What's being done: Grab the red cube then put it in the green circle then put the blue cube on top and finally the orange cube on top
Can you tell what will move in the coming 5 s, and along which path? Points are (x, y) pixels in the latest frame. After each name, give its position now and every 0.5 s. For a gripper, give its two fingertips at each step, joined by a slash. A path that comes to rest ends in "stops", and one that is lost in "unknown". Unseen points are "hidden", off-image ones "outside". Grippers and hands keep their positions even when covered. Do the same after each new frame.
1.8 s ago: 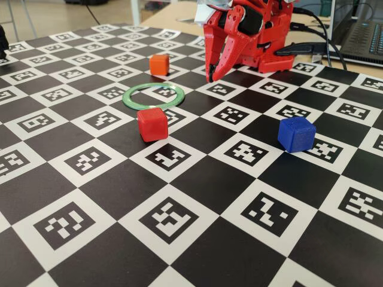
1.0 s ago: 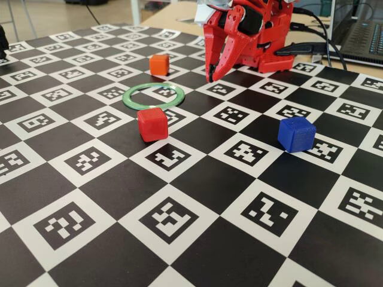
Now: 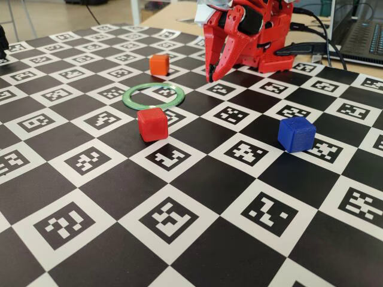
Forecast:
red robot gripper: (214, 80)/(209, 82) (214, 80)/(209, 82) (214, 80)/(209, 82) (214, 80)/(209, 82) (214, 80)/(209, 82) (214, 80)/(209, 82) (214, 75)/(209, 77) (211, 51)/(207, 53) (188, 40)/(200, 39) (152, 38)/(191, 32) (125, 52)/(184, 42)

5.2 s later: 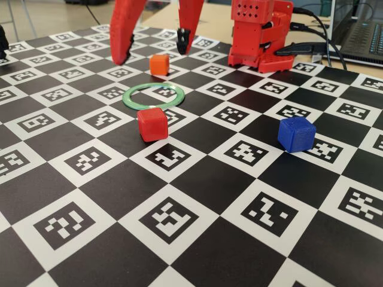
red cube: (153, 124) (153, 124) (153, 124) (153, 124) (153, 124) (153, 124) (153, 124) (154, 124) (143, 81) (142, 54) (148, 39)
red robot gripper: (120, 65)/(183, 54) (127, 129)/(183, 108) (121, 147)/(177, 124) (110, 145)/(171, 124) (101, 138)/(170, 125) (100, 132)/(172, 127) (123, 136)/(170, 129) (136, 136)/(171, 128) (125, 92)/(159, 84) (126, 66)/(156, 58) (135, 51)/(158, 43)

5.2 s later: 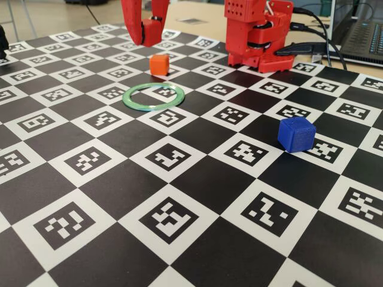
red cube: (150, 32) (157, 67) (156, 77) (156, 83) (155, 86) stops
red robot gripper: (139, 44)/(159, 36) (146, 79)/(165, 69) (145, 88)/(165, 78) (145, 94)/(164, 84) (144, 98)/(163, 88) (140, 100)/(164, 88) (128, 92)/(160, 80) (114, 66)/(151, 56) (128, 53)/(170, 42) (171, 45)/(208, 34) (268, 47)/(294, 36)

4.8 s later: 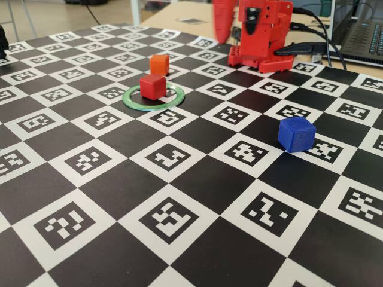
red robot gripper: (222, 44)/(250, 35) (336, 51)/(359, 39) (339, 98)/(368, 81) (322, 119)/(349, 97) (305, 140)/(330, 114) (289, 156)/(315, 127) (279, 155)/(315, 128) (271, 154)/(318, 134) (250, 145)/(314, 131) (254, 152)/(314, 142) (254, 152)/(305, 140)

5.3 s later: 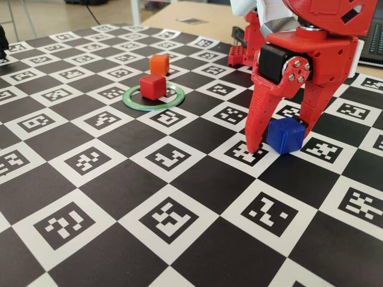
blue cube: (286, 136) (287, 123) (259, 77) (197, 22) (147, 8) (147, 25) (148, 41) (148, 52) (152, 60) (152, 66) (153, 66)
red robot gripper: (253, 152)/(300, 139) (264, 139)/(300, 124) (242, 95)/(272, 79) (181, 39)/(209, 25) (131, 21)/(158, 10) (132, 38)/(158, 28) (133, 53)/(158, 43) (134, 64)/(159, 54) (138, 73)/(162, 63) (139, 78)/(162, 68) (139, 79)/(163, 68)

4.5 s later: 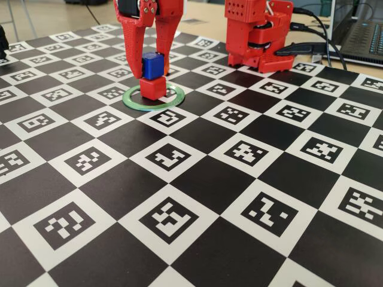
red robot gripper: (139, 78)/(162, 68) (139, 79)/(163, 68) (134, 82)/(163, 69) (120, 54)/(158, 45) (105, 26)/(153, 22) (103, 24)/(147, 21) (131, 52)/(166, 45) (139, 67)/(171, 59) (142, 71)/(171, 62) (143, 71)/(166, 62) (149, 70)/(163, 61)

